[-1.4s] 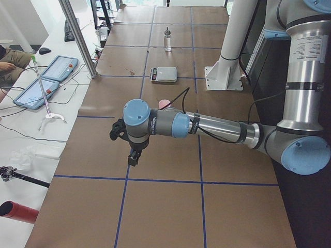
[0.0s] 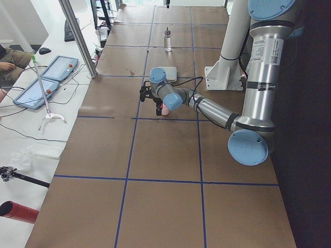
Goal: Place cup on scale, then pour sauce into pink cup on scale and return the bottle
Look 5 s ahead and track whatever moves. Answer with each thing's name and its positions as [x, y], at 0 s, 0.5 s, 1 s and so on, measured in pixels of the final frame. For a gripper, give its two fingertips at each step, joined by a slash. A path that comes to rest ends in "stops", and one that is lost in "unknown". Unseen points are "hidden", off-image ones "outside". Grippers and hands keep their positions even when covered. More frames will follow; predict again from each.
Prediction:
pink cup: [164, 107] [164, 107] [164, 107] [164, 107] [161, 94] [165, 73] [166, 66] stops
robot's left gripper: [160, 114]/[161, 102] [162, 114]/[163, 103] [163, 113]/[165, 104] [165, 111]/[165, 109] [163, 101]/[163, 100] [164, 77]/[164, 77] [167, 67]/[167, 66] [167, 68]/[167, 68] [167, 69]/[167, 69] [166, 70]/[166, 70] [166, 69]/[167, 63]

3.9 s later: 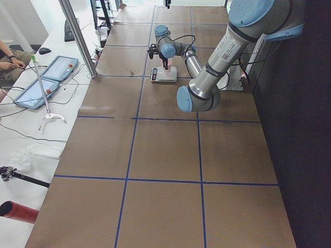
robot's left gripper: [167, 69]/[167, 69] [166, 70]/[166, 70] [166, 70]/[167, 64] [165, 68]/[165, 61] [157, 72]/[157, 64] [152, 86]/[154, 77] [149, 101]/[153, 93] [140, 113]/[146, 105] [136, 115]/[143, 107] stops
robot's right gripper: [169, 8]/[167, 6] [169, 9]/[167, 7] [169, 10]/[167, 7] [170, 10]/[168, 8] [173, 19]/[171, 17] [179, 33]/[177, 30] [181, 41]/[179, 37] [177, 41]/[175, 36] [176, 44]/[174, 38] [174, 45]/[173, 39] [174, 46]/[172, 40]

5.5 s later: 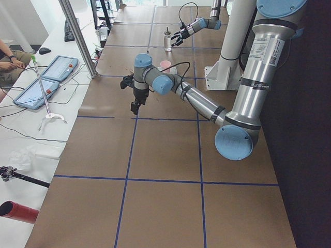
clear glass sauce bottle: [168, 40] [168, 40] [168, 40] [167, 40] [167, 40] [166, 40] [165, 40] [163, 40] [162, 42] stops
robot's left gripper: [136, 114]/[143, 105] [136, 114]/[143, 105] [136, 113]/[143, 104] [135, 112]/[143, 103] [134, 112]/[141, 103] stops
robot's right gripper: [171, 45]/[170, 39] [169, 45]/[168, 39] [167, 46]/[167, 39] [167, 47]/[166, 40] [166, 47]/[165, 41] [165, 46]/[164, 42] [163, 44]/[162, 39] [161, 48]/[160, 43] [161, 51]/[160, 45] stops

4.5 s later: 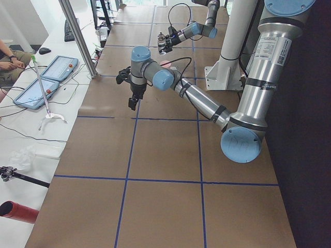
robot's right gripper: [160, 51]/[159, 45] [160, 51]/[159, 44] [160, 51]/[159, 44] [161, 50]/[159, 42] [163, 50]/[161, 42] [163, 48]/[160, 41] [162, 47]/[159, 41] [160, 46]/[157, 40] stops

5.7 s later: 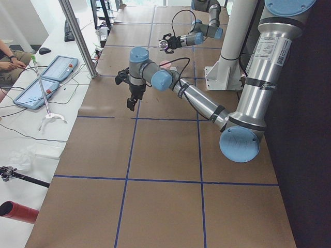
clear glass sauce bottle: [163, 44] [165, 43] [166, 41] [167, 40] [168, 39] [169, 39] stops
robot's right gripper: [161, 49]/[159, 41] [162, 51]/[162, 44] [164, 46]/[165, 42] [166, 44]/[167, 40] [166, 44]/[167, 40] [167, 45]/[168, 41] [168, 46]/[169, 42] [169, 47]/[170, 41] [171, 47]/[171, 41] [175, 45]/[175, 39] [179, 43]/[179, 36]

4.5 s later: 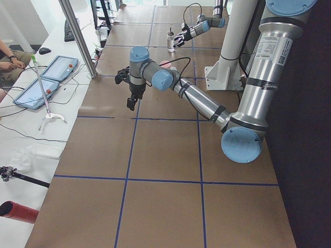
robot's left gripper: [132, 110]/[140, 99] [132, 110]/[140, 99] [132, 111]/[140, 100] [132, 112]/[139, 101] [131, 119]/[140, 108] [121, 139]/[131, 126] [122, 164]/[130, 147] [122, 174]/[130, 156] [124, 178]/[132, 160] [128, 182]/[135, 164] [127, 179]/[135, 161]
robot's right gripper: [175, 45]/[175, 39] [179, 43]/[179, 37] [182, 36]/[181, 31] [180, 33]/[179, 28] [175, 27]/[173, 22] [168, 16]/[166, 11] [165, 13]/[163, 8] [164, 10]/[164, 6] stops

